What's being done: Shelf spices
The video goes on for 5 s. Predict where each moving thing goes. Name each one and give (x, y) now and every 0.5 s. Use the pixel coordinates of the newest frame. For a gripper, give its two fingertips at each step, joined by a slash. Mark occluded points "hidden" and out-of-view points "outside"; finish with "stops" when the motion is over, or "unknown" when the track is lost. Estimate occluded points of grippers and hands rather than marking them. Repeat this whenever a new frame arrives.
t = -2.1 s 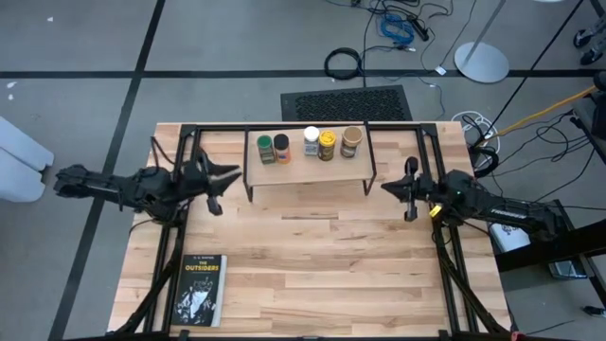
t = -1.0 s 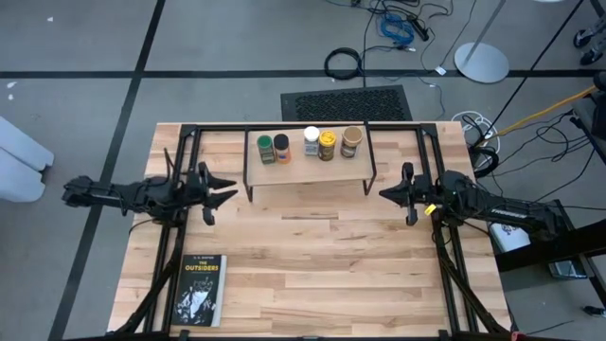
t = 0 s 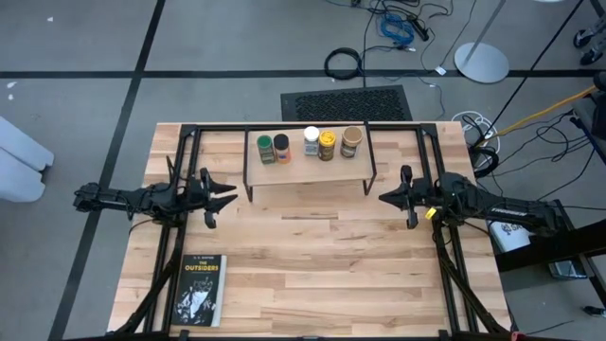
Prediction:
robot's left gripper: (237, 189)/(238, 196) (237, 188)/(238, 195) (235, 184)/(237, 191) (239, 195)/(239, 204) (238, 194)/(239, 203) (238, 194)/(239, 202) (238, 193)/(239, 201) (239, 197)/(239, 197) stops

